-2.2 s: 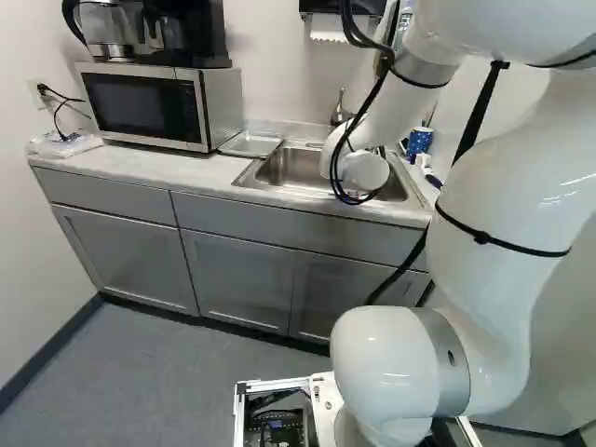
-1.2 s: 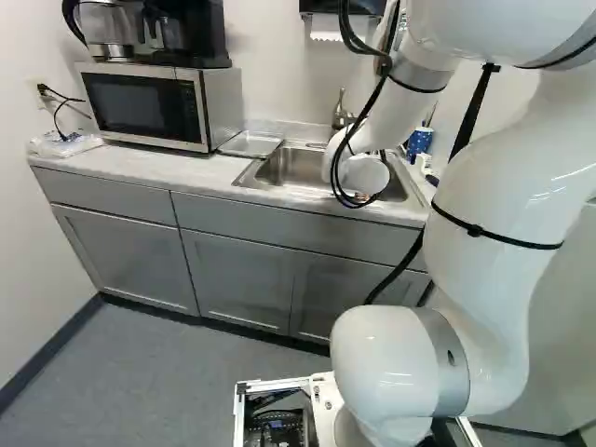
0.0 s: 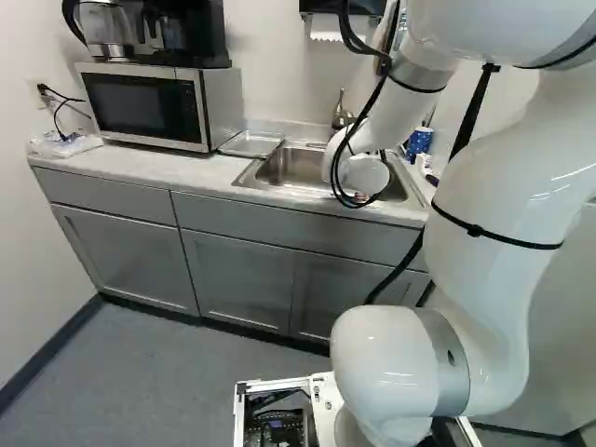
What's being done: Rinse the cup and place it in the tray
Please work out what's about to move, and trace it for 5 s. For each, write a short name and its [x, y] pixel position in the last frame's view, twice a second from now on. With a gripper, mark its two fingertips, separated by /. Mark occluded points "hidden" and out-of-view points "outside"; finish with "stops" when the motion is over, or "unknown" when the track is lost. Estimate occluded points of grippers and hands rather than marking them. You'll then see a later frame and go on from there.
robot gripper: [330, 155]/[363, 157] [330, 155]/[363, 157] [330, 155]/[363, 157] [333, 155]/[360, 157] [334, 155]/[359, 157] [335, 155]/[358, 157] [335, 155]/[357, 157] [331, 154]/[353, 157] [320, 153]/[342, 156] [307, 148]/[330, 151] [304, 138]/[326, 141]

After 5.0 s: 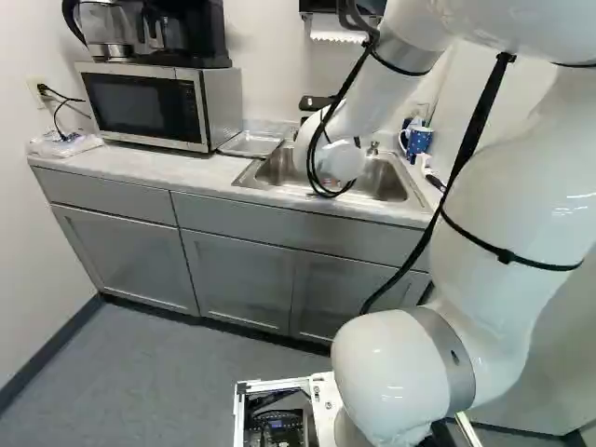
dark blue cup: hidden hidden [298, 131] [297, 130] [294, 129] [293, 127] [292, 125] [292, 122] [292, 120] stops
robot gripper: [304, 138]/[326, 141] [296, 129]/[319, 131] [294, 121]/[315, 127] [295, 117]/[314, 128] [298, 114]/[311, 131] [300, 113]/[309, 132] [302, 111]/[307, 133] [305, 111]/[304, 133] [307, 111]/[302, 133] stops

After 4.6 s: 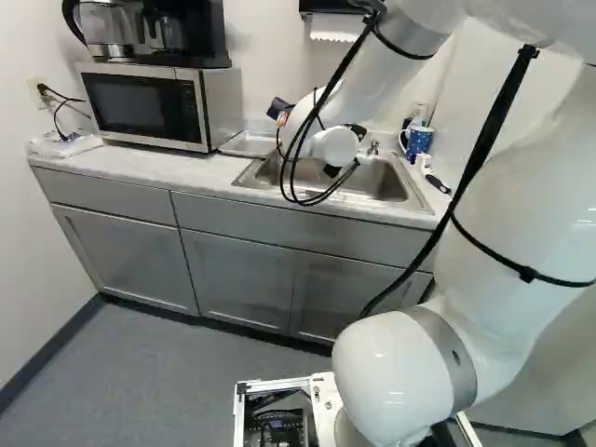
dark blue cup: [292, 117] [292, 117] [292, 117] [292, 118] [292, 120] [292, 122] [292, 125] [293, 127] [294, 129] [296, 129] [298, 131]
robot gripper: [310, 113]/[299, 132] [310, 113]/[299, 132] [310, 113]/[299, 132] [310, 112]/[300, 132] [308, 111]/[301, 133] [305, 111]/[304, 133] [303, 111]/[306, 133] [301, 112]/[309, 132] [299, 114]/[310, 131] [296, 115]/[313, 130] [294, 119]/[315, 127]

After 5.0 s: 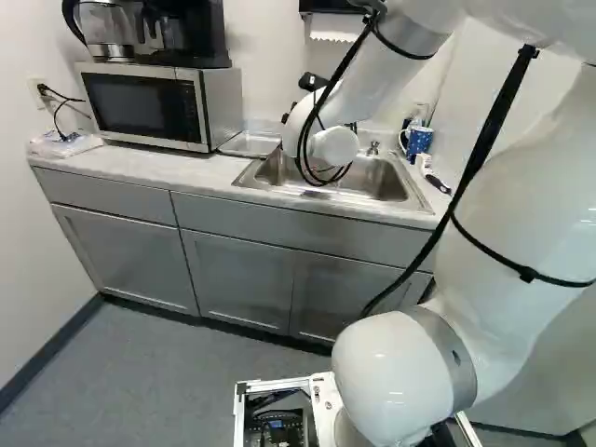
robot gripper: [294, 119]/[315, 127] [293, 121]/[316, 124] [285, 120]/[308, 123] [273, 118]/[295, 121] [259, 117]/[280, 119] [253, 120]/[274, 122] [246, 123]/[267, 125] [244, 128]/[264, 129] [243, 129]/[265, 130] [238, 129]/[270, 130] [238, 126]/[271, 129]

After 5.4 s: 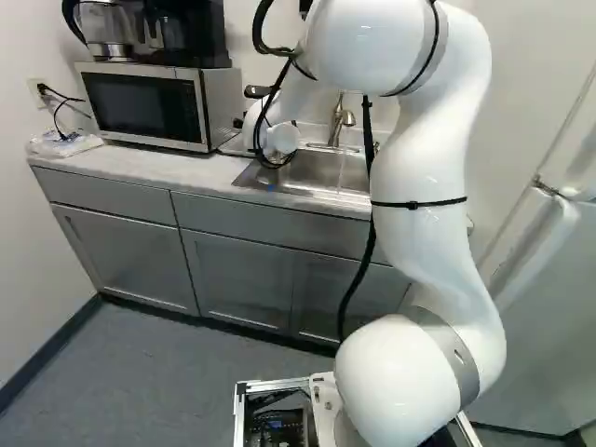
robot gripper: [237, 125]/[271, 128] [237, 115]/[271, 118] [237, 106]/[271, 109] [242, 96]/[276, 99] [248, 86]/[282, 89] [253, 78]/[286, 82] [260, 74]/[293, 77] [272, 71]/[305, 75] [283, 71]/[317, 75] [295, 72]/[328, 76] [304, 75]/[335, 79]

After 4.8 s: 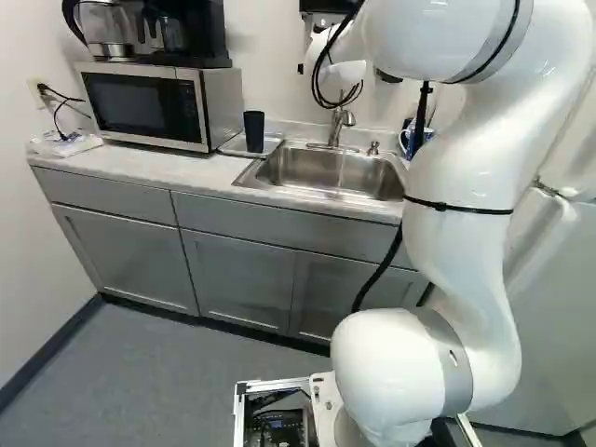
robot gripper: [302, 73]/[334, 76] [304, 78]/[336, 81] [307, 82]/[337, 85] [312, 85]/[338, 89] [314, 88]/[338, 92] [315, 90]/[337, 93] [316, 91]/[338, 94] [325, 93]/[347, 96] [337, 97]/[358, 99] [345, 104]/[366, 106] [349, 114]/[371, 114]

